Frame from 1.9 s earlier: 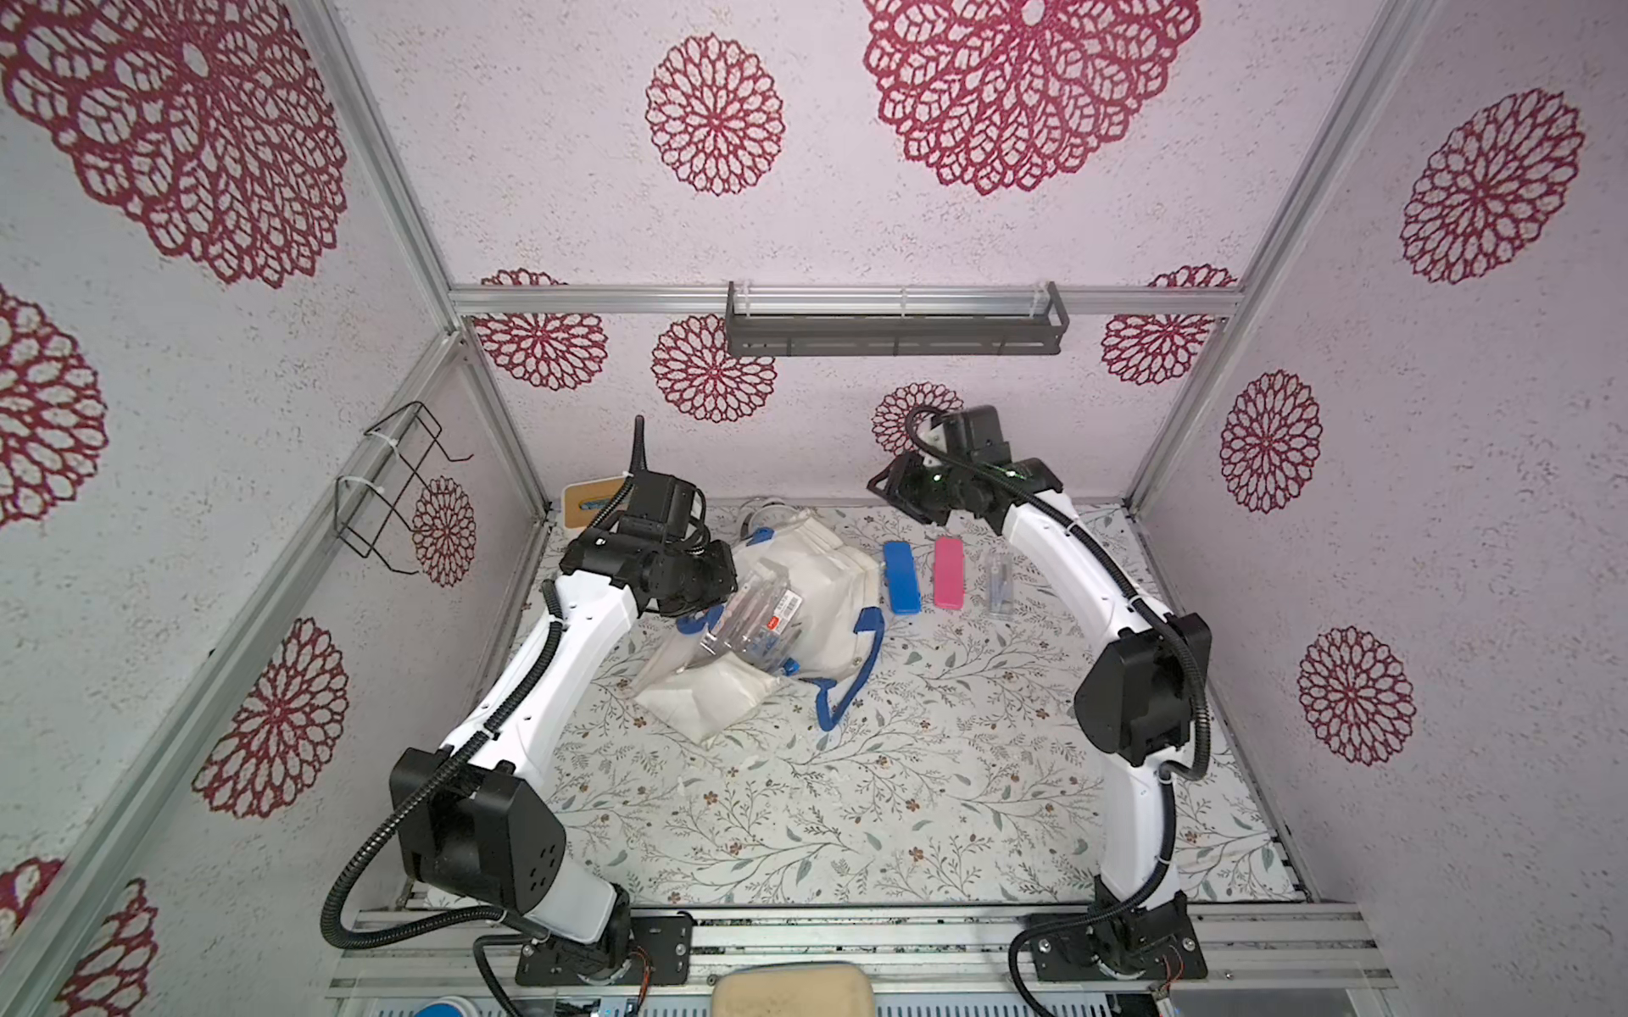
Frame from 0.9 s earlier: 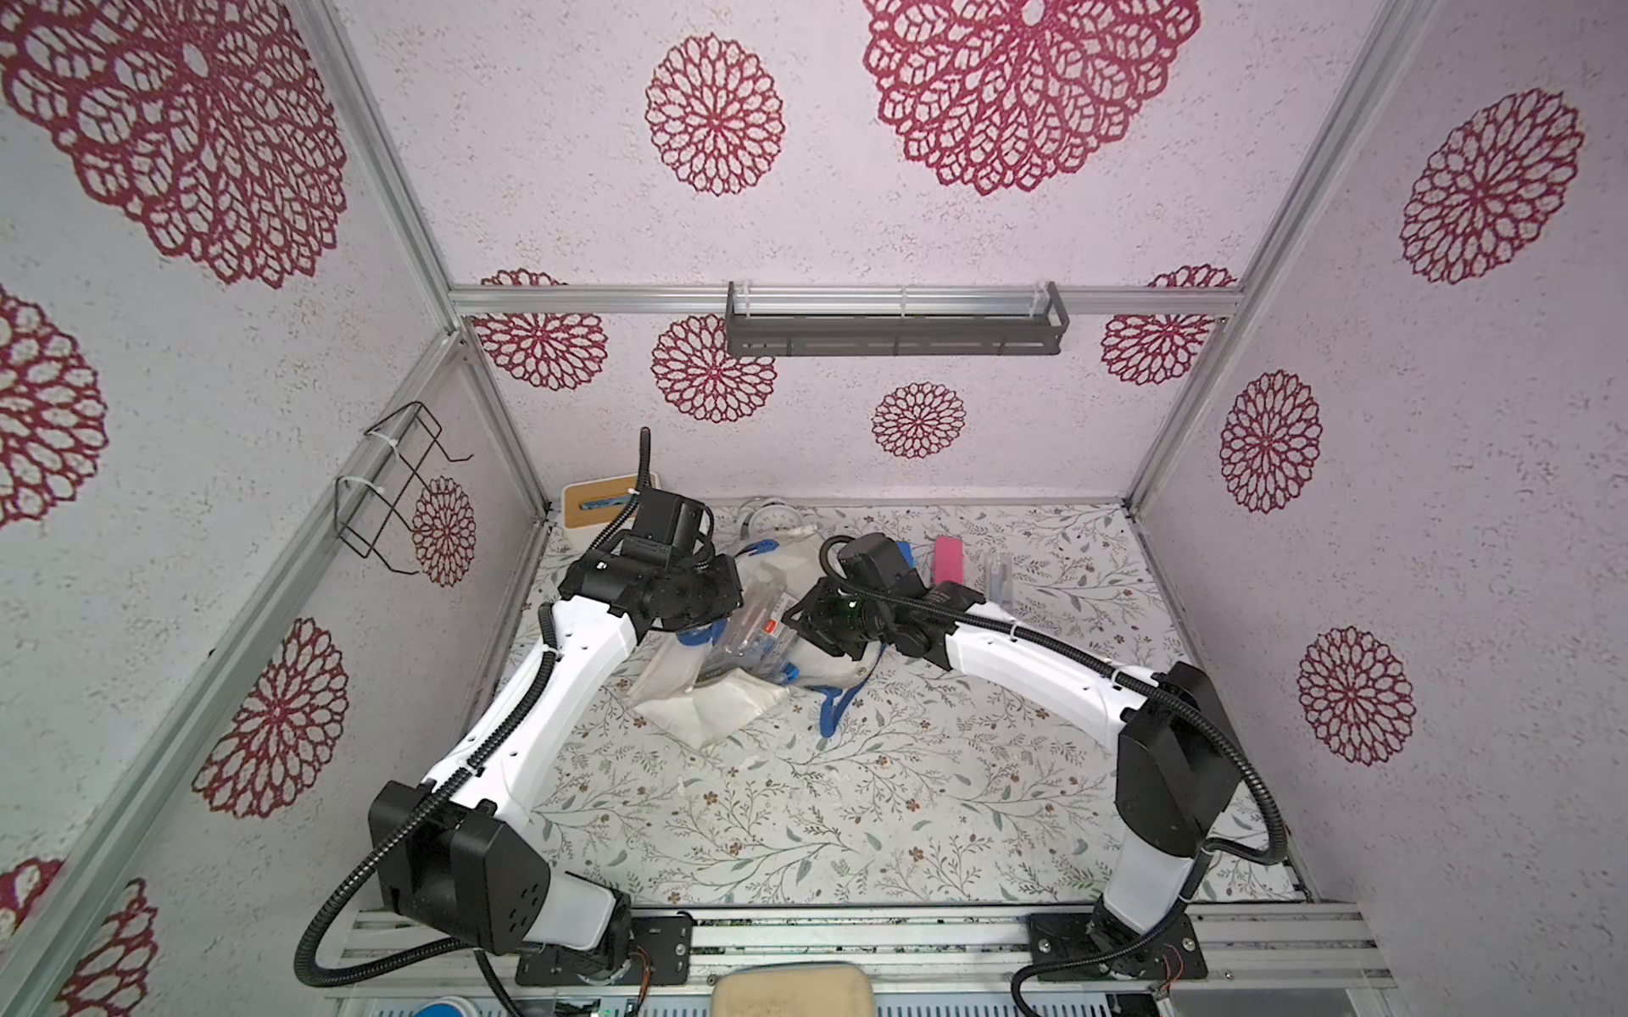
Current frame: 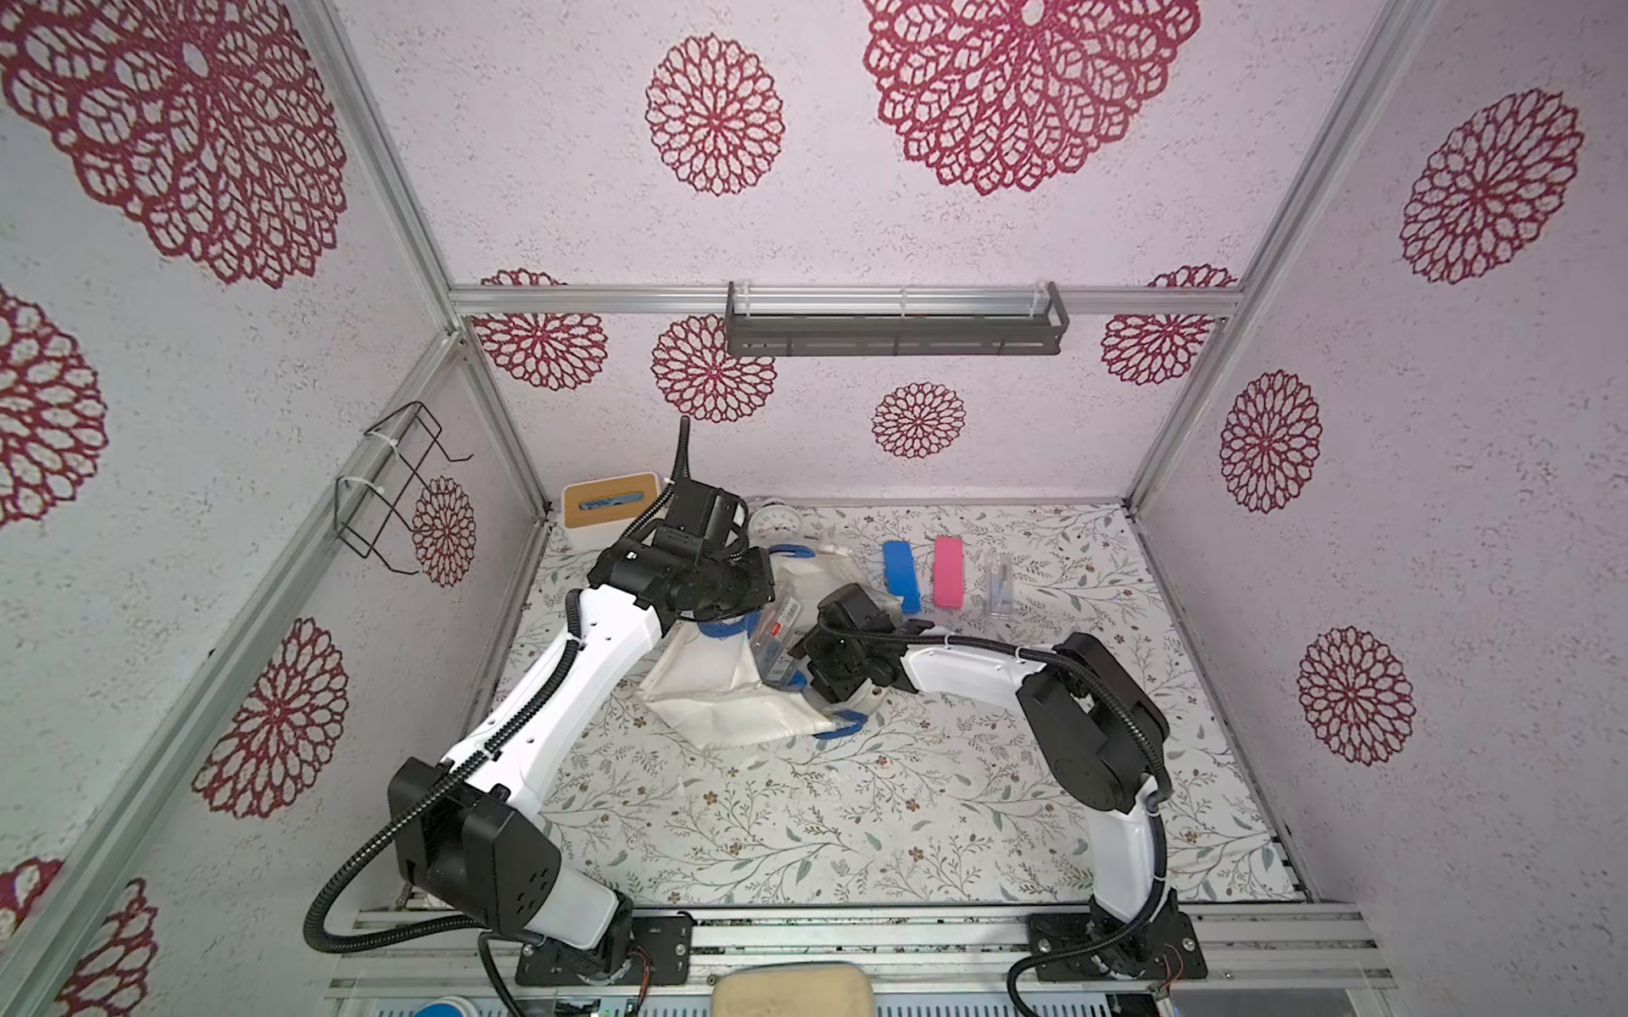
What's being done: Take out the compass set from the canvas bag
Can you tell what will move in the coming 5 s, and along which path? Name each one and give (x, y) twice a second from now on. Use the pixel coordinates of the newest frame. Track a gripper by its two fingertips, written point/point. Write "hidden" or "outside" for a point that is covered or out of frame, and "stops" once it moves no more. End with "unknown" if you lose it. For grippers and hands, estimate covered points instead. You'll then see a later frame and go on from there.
clear case with grey compass: (771, 638) (771, 643) (768, 627) (807, 600) (912, 554) (958, 563) (919, 632) (899, 655) stops
clear case with pink compass: (766, 636) hidden hidden (752, 627) stops
robot's left gripper: (768, 591)/(771, 590) (773, 593)/(776, 592) (749, 584)/(753, 582) (744, 582)/(747, 581) (739, 582)/(742, 581) (727, 573)/(730, 571) (724, 572)/(728, 571) (724, 573)/(727, 571) (726, 573)/(729, 572) (741, 578)/(744, 576) (747, 582)/(750, 581)
robot's right gripper: (792, 651)/(812, 680) (777, 637)/(782, 646) (773, 617)/(778, 625) (788, 601)/(794, 609) (858, 547)/(865, 554) (974, 557)/(981, 563) (896, 635)/(904, 639) (891, 656)/(899, 660) (908, 632)/(929, 642) (867, 586)/(881, 596) (782, 627)/(800, 646)

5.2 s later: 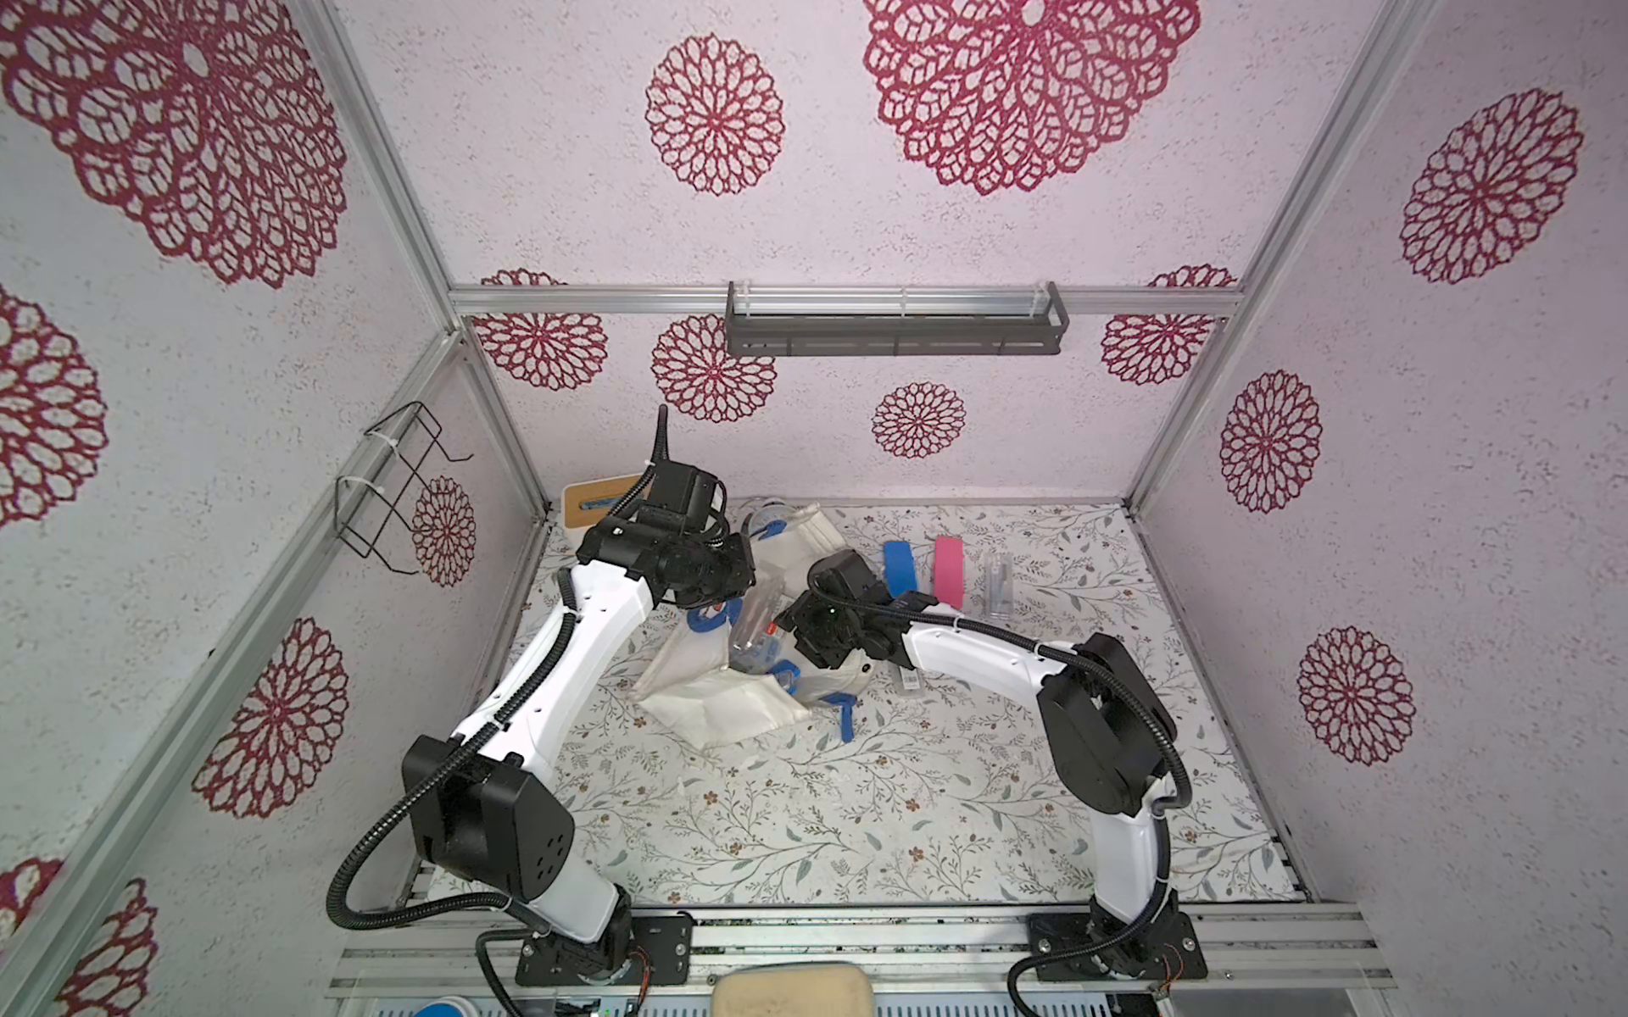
clear case with pink compass: (753, 625) (758, 630) (763, 632) (763, 623) (775, 610) (795, 597) (895, 566) (948, 607) (944, 654) stops
robot's right gripper: (777, 619)/(796, 642) (759, 611)/(775, 638) (747, 614)/(752, 622) (762, 604)/(766, 612) (784, 593)/(789, 601) (807, 571)/(813, 578) (883, 547)/(888, 552) (949, 612)/(956, 616) (936, 658)/(944, 661) (934, 664)/(947, 668) (938, 648)/(968, 659)

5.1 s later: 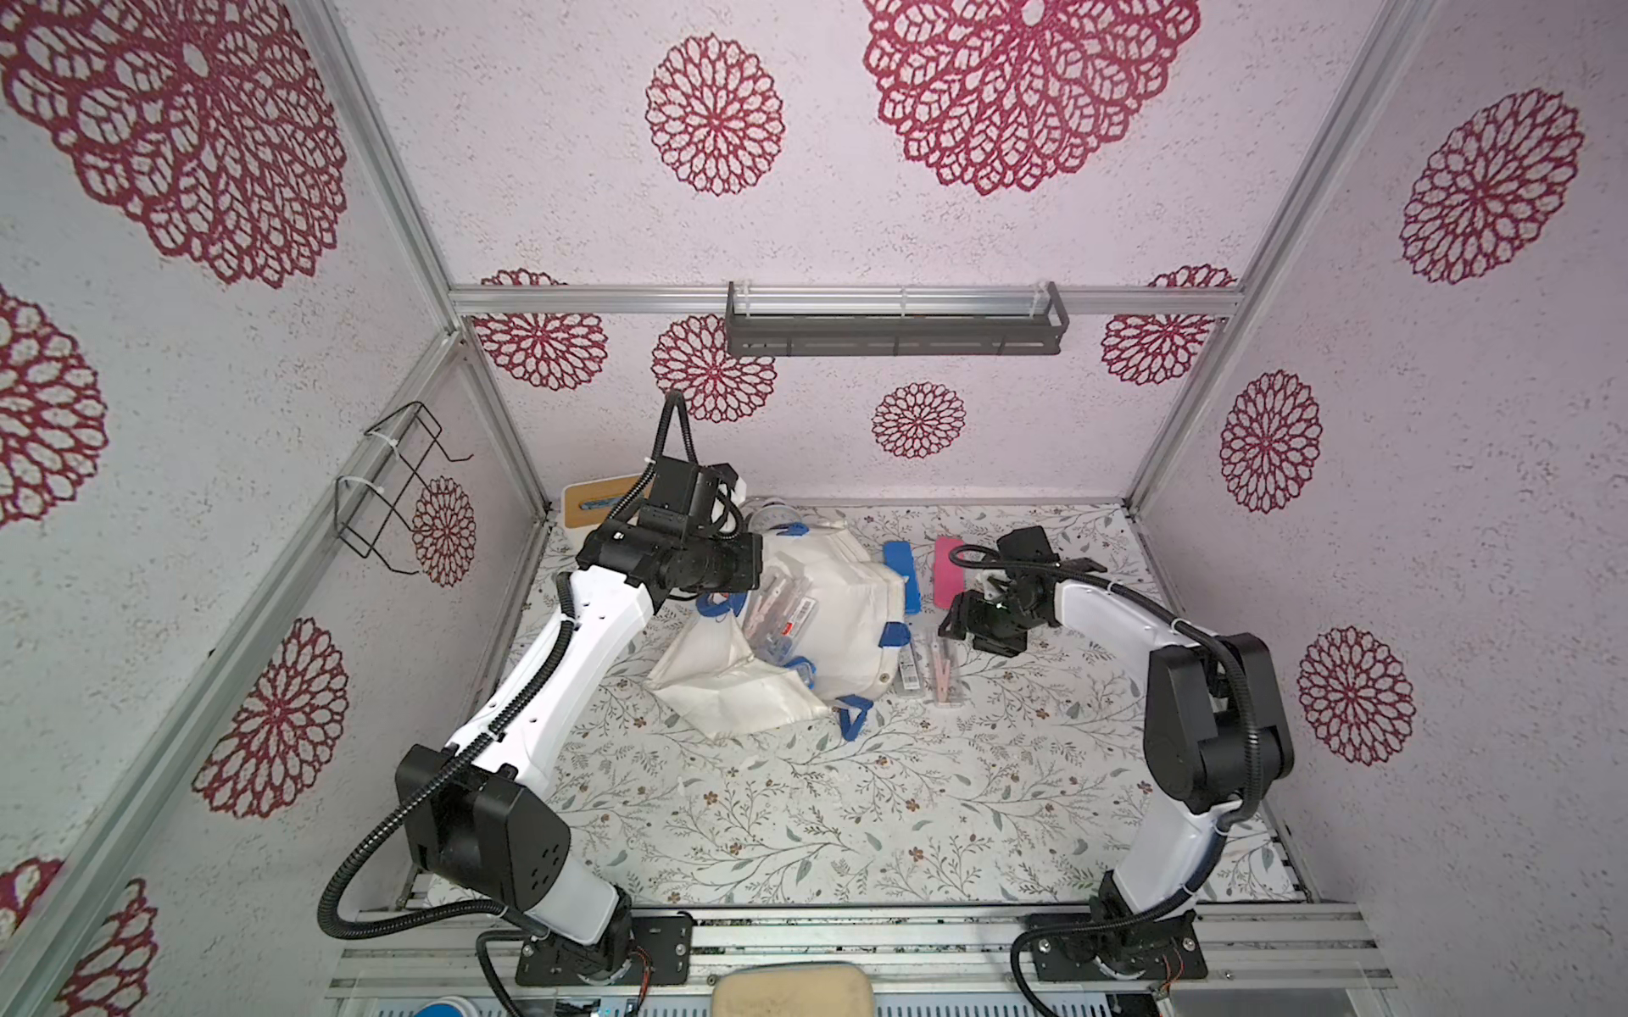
robot's right gripper: (940, 633)/(972, 645) (942, 587)/(967, 602) (845, 575)/(858, 585) (823, 621)/(835, 638) (740, 650)/(749, 662) (702, 640)/(713, 655) (774, 624)/(790, 642) (788, 651)/(812, 674) (774, 657)/(795, 682) (768, 662)/(785, 684) (748, 632)/(758, 653)

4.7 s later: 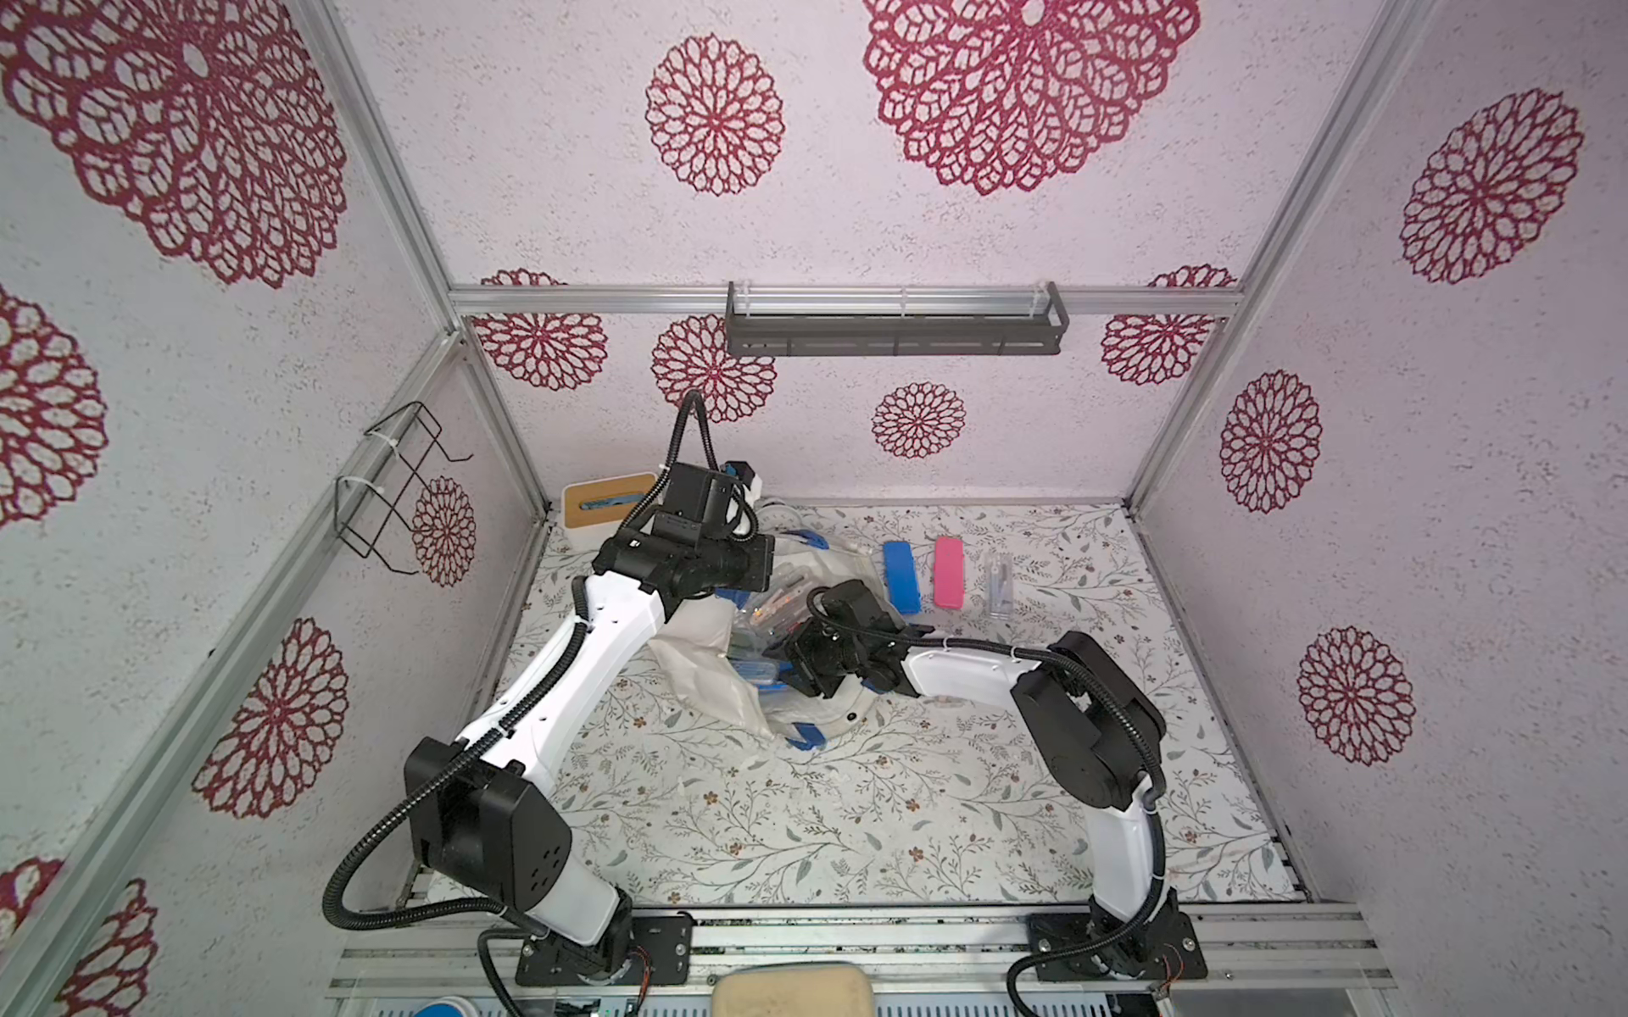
white canvas bag with blue handles: (771, 636) (768, 638) (766, 636) (762, 627) (771, 623) (842, 608) (758, 618) (751, 606) (756, 608) stops
clear case with blue compass: (761, 669) (750, 659) (749, 659) (746, 652) (773, 638) (855, 580) (837, 557) (1026, 535) (1069, 574) (1059, 581) (1050, 587)
clear case with rose compass: (778, 610) (771, 613) (769, 609) (764, 599) (786, 590) (855, 608) (763, 603) stops
clear compass case with red label: (768, 625) (763, 625) (761, 622) (752, 611) (768, 600) (842, 613) (753, 605) stops
robot's left gripper: (767, 560)/(770, 560) (766, 561)/(769, 561) (767, 560)/(770, 560) (746, 547)/(749, 546) (747, 542)/(750, 542) (756, 549)/(759, 548) (728, 539)/(731, 537) (714, 527)/(717, 525) (723, 543)/(725, 540) stops
robot's right gripper: (763, 655)/(776, 676) (743, 631)/(753, 650) (742, 652)/(748, 667) (752, 646)/(756, 655) (801, 620)/(806, 628) (879, 567)/(882, 575) (865, 543)/(868, 551) (1071, 535)/(1072, 544) (1099, 566)/(1101, 576) (1074, 575)/(1075, 584) (1056, 600)/(1056, 629)

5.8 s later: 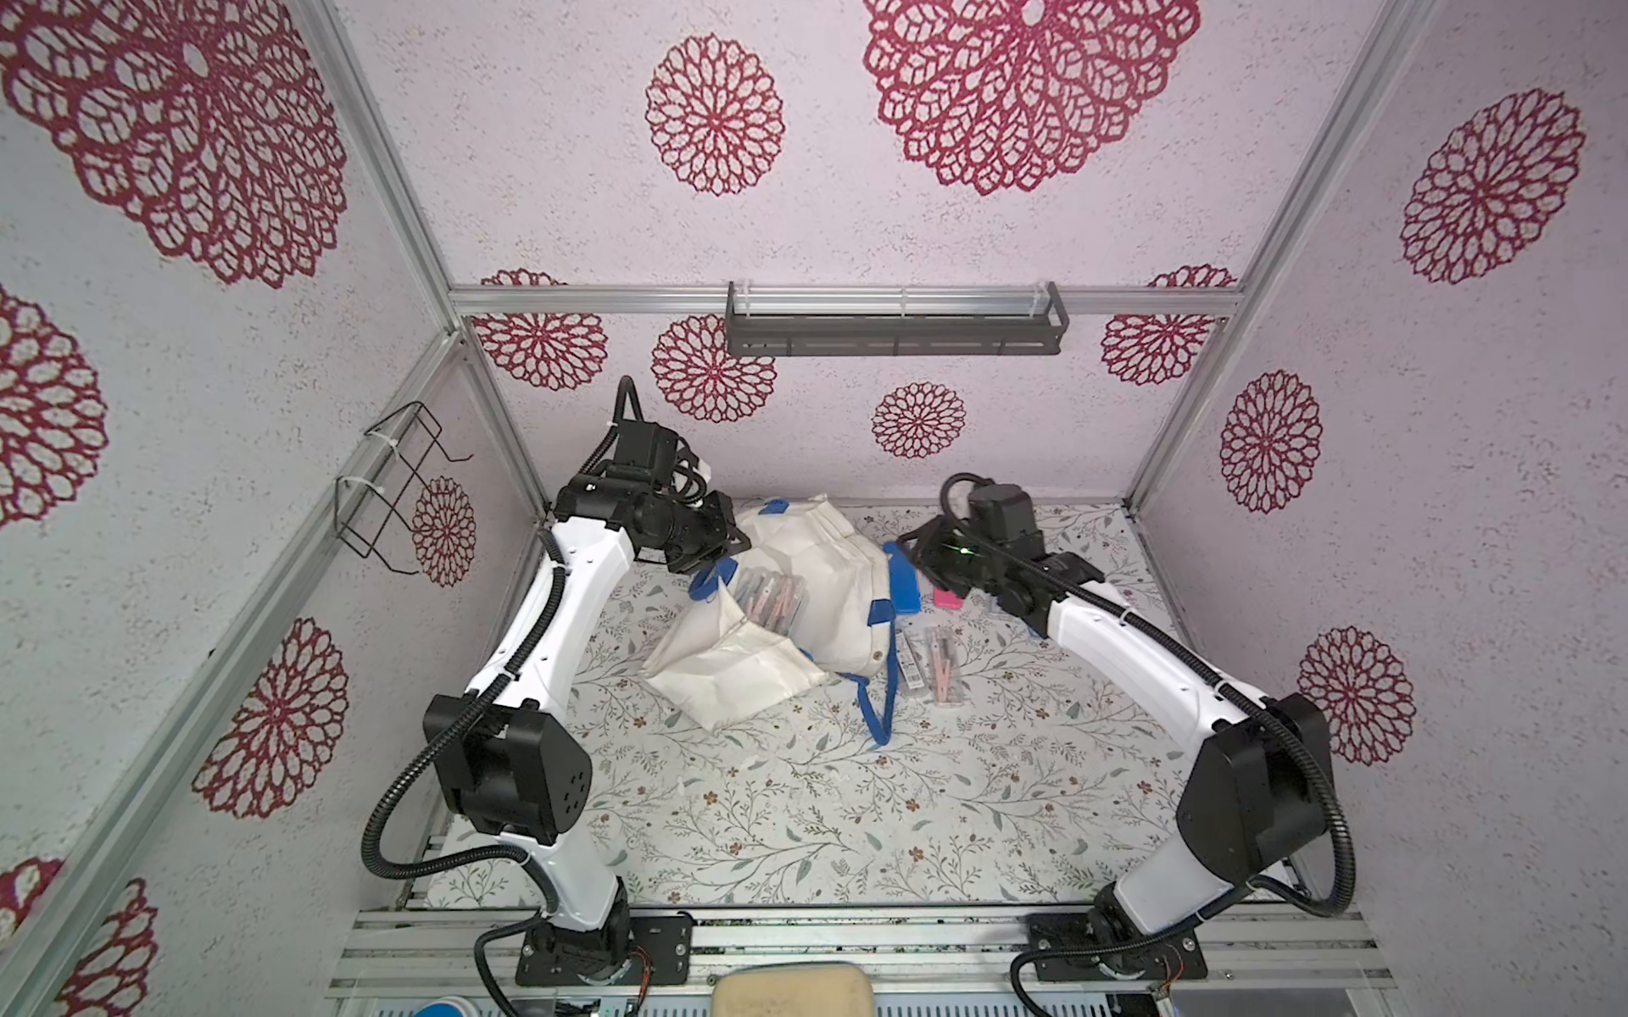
robot's right gripper: (900, 542)/(912, 553) (773, 650)/(782, 652) (747, 671)/(756, 672) (753, 664)/(773, 670) (785, 627)/(806, 645) (777, 629)/(790, 647) (771, 622)/(782, 642) (757, 599)/(765, 617) (756, 609)/(767, 632) (759, 618)/(764, 626) (769, 621)/(773, 630)

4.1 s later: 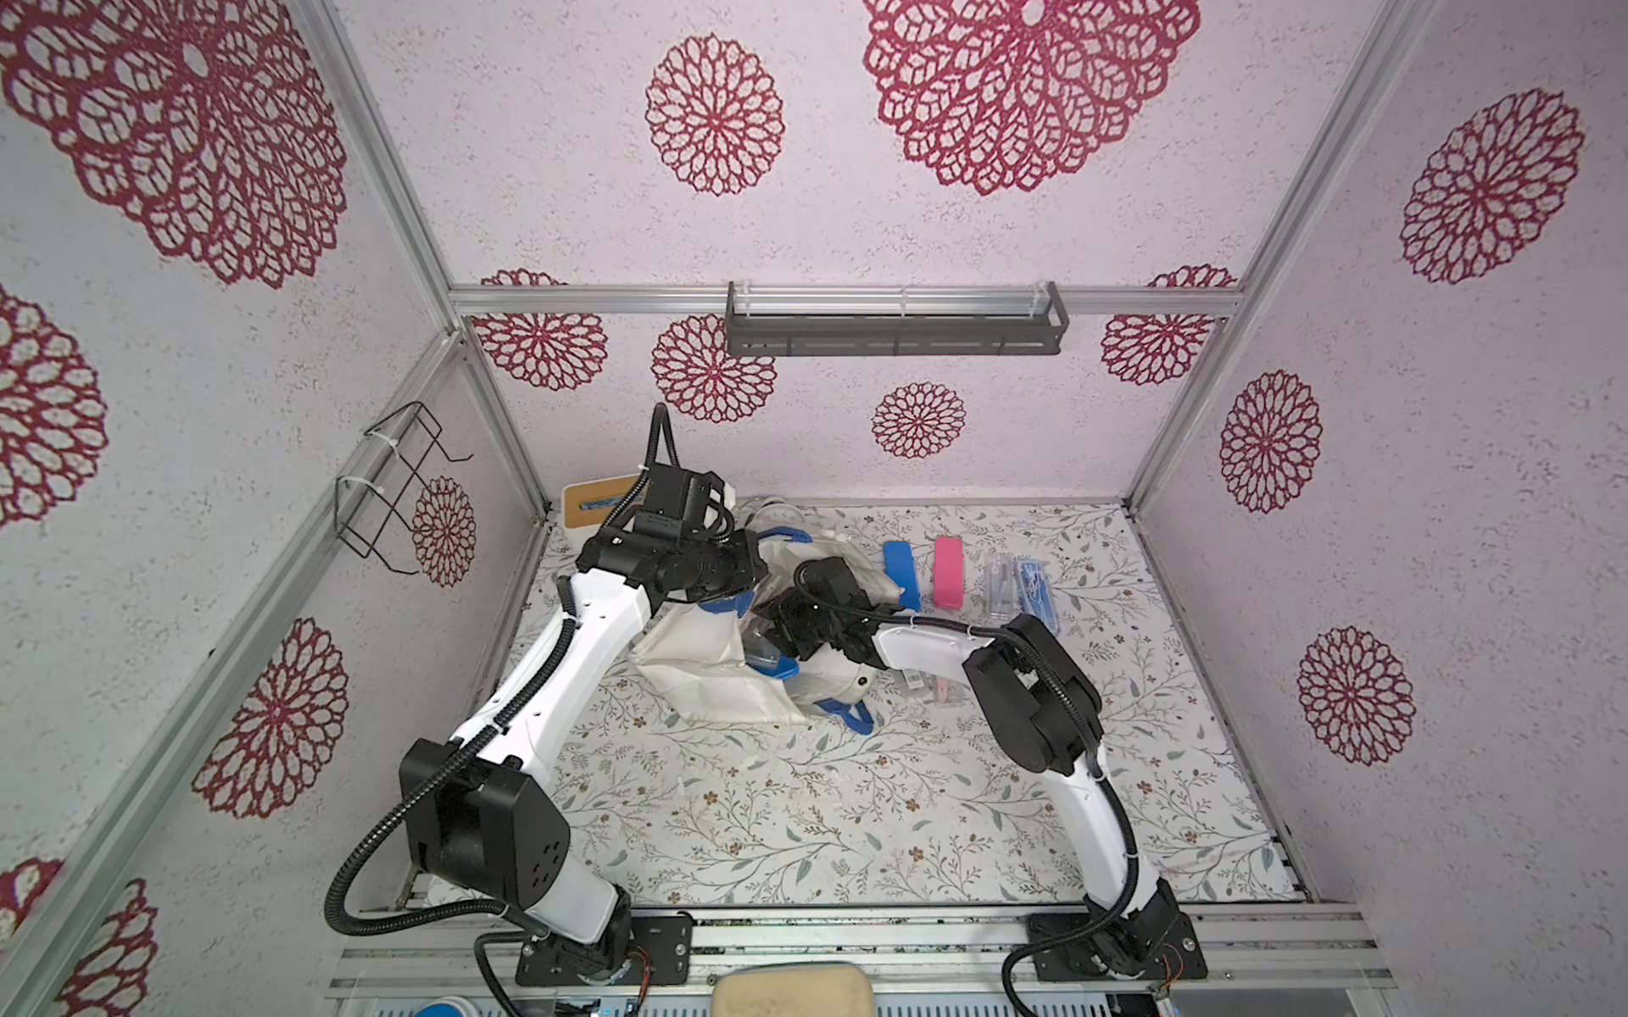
clear case with rose compass: (771, 613) (771, 608) (776, 604) (791, 596) (893, 560) (974, 645) (979, 662) stops
robot's left gripper: (765, 571)/(768, 570) (762, 570)/(765, 569) (748, 562)/(751, 561) (741, 555)/(744, 554) stops
robot's right gripper: (756, 609)/(767, 631) (762, 621)/(767, 629) (772, 617)/(777, 625) (785, 608)/(791, 615) (877, 576)/(882, 581) (977, 677)/(985, 683) (974, 683)/(982, 688) (972, 687)/(993, 695) (991, 620)/(1018, 630) (899, 578)/(919, 590) (792, 586)/(804, 598)

